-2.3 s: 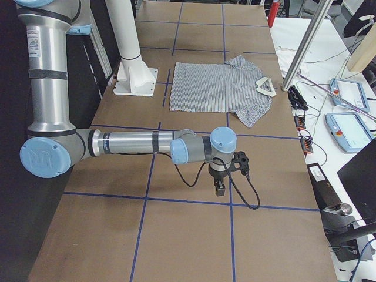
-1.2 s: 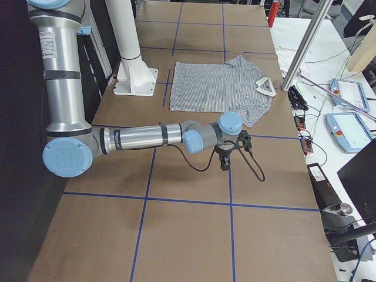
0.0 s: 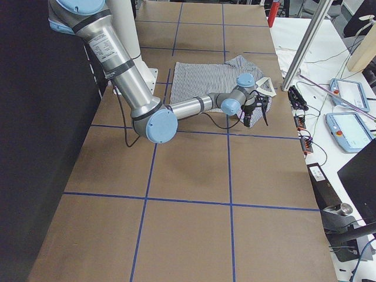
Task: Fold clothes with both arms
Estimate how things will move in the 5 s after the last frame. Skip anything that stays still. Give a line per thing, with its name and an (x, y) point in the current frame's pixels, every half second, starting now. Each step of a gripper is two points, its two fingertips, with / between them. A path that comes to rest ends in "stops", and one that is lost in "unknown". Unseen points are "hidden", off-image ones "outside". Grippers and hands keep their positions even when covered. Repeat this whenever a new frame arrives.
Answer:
robot's left gripper: (216, 0)/(213, 2) (216, 0)/(213, 2) (216, 0)/(213, 2) (216, 0)/(213, 2) (216, 0)/(213, 2) (216, 0)/(213, 2) (217, 0)/(213, 2) (224, 6)/(221, 8) (232, 31)/(232, 36) (238, 46)/(239, 52) (239, 51)/(241, 56)
robot's right gripper: (252, 116)/(249, 127) (252, 120)/(250, 130) (251, 123)/(250, 131) (251, 127)/(251, 127) (253, 116)/(253, 116) (249, 100)/(249, 100) (250, 97)/(250, 97) (253, 98)/(253, 99) (253, 91)/(251, 101) (246, 94)/(244, 106) (245, 95)/(243, 107)

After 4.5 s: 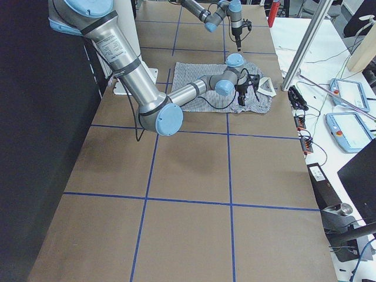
robot's left gripper: (238, 46)/(239, 52) (239, 51)/(241, 56) (240, 53)/(242, 57) (240, 55)/(240, 59) (241, 57)/(241, 58) (242, 60)/(242, 60) (239, 68)/(239, 68) (242, 72)/(242, 72) (240, 69)/(243, 72) (228, 65)/(230, 67) (220, 59)/(222, 61)
robot's right gripper: (246, 94)/(244, 106) (245, 95)/(243, 107) (246, 95)/(244, 107) (247, 96)/(244, 108) (246, 98)/(244, 110) (246, 99)/(243, 111) (245, 102)/(243, 114) (245, 103)/(242, 115) (243, 101)/(240, 113) (214, 93)/(209, 104) (179, 91)/(172, 100)

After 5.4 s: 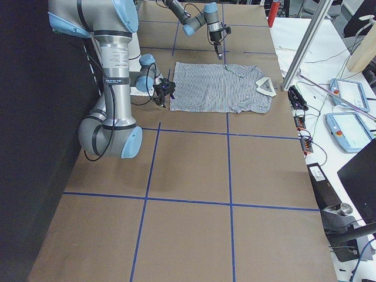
robot's left gripper: (219, 59)/(221, 60) (219, 59)/(221, 61) (219, 59)/(221, 61) (219, 59)/(221, 61) (219, 59)/(221, 61) (219, 59)/(221, 61) (205, 59)/(205, 61) (189, 59)/(190, 63) (182, 61)/(183, 64) (179, 62)/(179, 65) (177, 63)/(177, 66)
robot's right gripper: (173, 100)/(165, 108) (173, 104)/(165, 111) (174, 105)/(167, 112) (175, 105)/(169, 111) (174, 106)/(170, 110) (173, 106)/(173, 106) (175, 101)/(175, 102) stops

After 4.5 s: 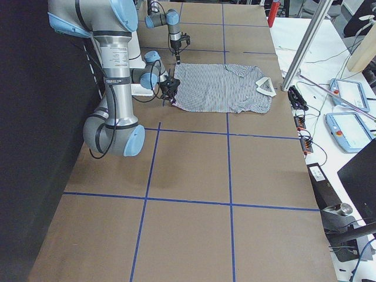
striped polo shirt: (222, 89) (222, 89) (219, 88) (214, 88) (209, 87) (214, 88) (222, 89) (230, 89) stops
robot's left gripper: (179, 62)/(179, 65) (177, 63)/(177, 66) (176, 64)/(176, 64) (171, 60)/(171, 60) (167, 53)/(167, 53) (190, 55)/(190, 55) (219, 58)/(219, 58) (236, 61)/(236, 61) (241, 63)/(241, 63) stops
robot's right gripper: (175, 102)/(175, 102) (175, 102)/(175, 102) (175, 101)/(175, 102) (166, 98)/(165, 98) (160, 92)/(160, 92) (183, 88)/(183, 89) (215, 96)/(215, 96) (242, 103)/(241, 103) (249, 106)/(248, 106) (249, 109)/(249, 109) (245, 106)/(245, 106)

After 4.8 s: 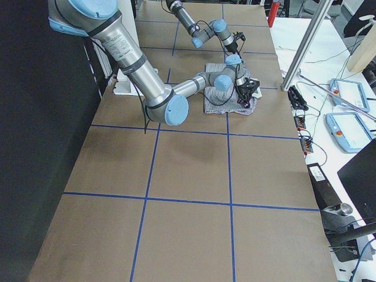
robot's left gripper: (242, 63)/(242, 63) (238, 58)/(238, 58) (236, 56)/(236, 56) (239, 59)/(239, 59) (243, 58)/(243, 58) (244, 61)/(244, 61) (244, 62)/(244, 62) (244, 60)/(245, 61) (240, 57)/(240, 58) stops
robot's right gripper: (248, 107)/(248, 107) (236, 105)/(236, 105) (231, 104)/(231, 104) (241, 106)/(241, 106) (247, 106)/(247, 106) (247, 109)/(247, 109) (249, 108)/(247, 111) (249, 102)/(245, 107) (227, 99)/(221, 107) (214, 103)/(207, 110) (210, 107)/(203, 114)

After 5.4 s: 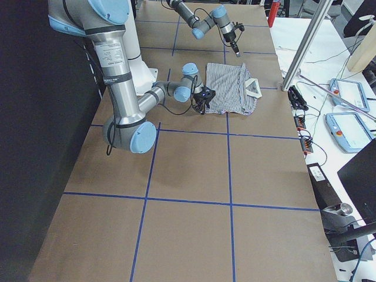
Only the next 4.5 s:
striped polo shirt: (231, 89) (215, 93) (199, 96) (183, 100) (183, 100) (183, 100) (183, 100) (185, 98) (191, 94) (196, 90)
robot's left gripper: (239, 57)/(239, 58) (239, 57)/(239, 58) (239, 56)/(240, 57) (235, 55)/(235, 56) (215, 56)/(216, 56) (196, 64)/(198, 65) (189, 69)/(191, 71) (189, 69)/(191, 72) (191, 70)/(192, 70) (208, 62)/(208, 62)
robot's right gripper: (208, 108)/(204, 113) (205, 108)/(205, 108) (179, 100)/(179, 100) (143, 98)/(143, 99) (156, 90)/(150, 96) (189, 77)/(179, 87) (196, 76)/(186, 87) stops

